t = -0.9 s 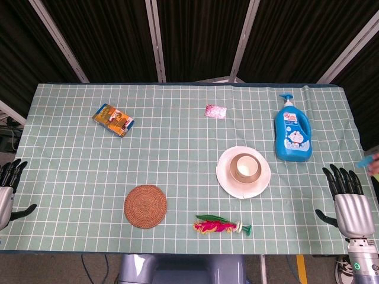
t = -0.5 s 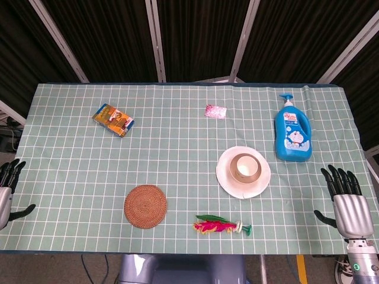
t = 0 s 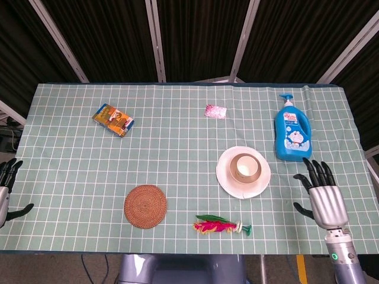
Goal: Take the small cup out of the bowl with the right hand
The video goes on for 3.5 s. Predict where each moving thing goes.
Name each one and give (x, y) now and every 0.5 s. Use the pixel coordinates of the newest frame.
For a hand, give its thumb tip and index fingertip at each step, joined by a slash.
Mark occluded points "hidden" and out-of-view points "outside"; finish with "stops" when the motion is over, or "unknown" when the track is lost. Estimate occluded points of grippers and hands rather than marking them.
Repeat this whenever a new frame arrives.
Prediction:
small white cup: (246, 167) (246, 167) (246, 166) (247, 164) (252, 161) (280, 160) (303, 177) (299, 180)
right robot hand: (294, 204)/(294, 176) (257, 189)/(256, 172) (252, 181)/(252, 173) (249, 176)/(249, 173) (255, 173)/(255, 170) (282, 173)/(283, 170) (304, 189)/(305, 186) (300, 191)/(301, 188)

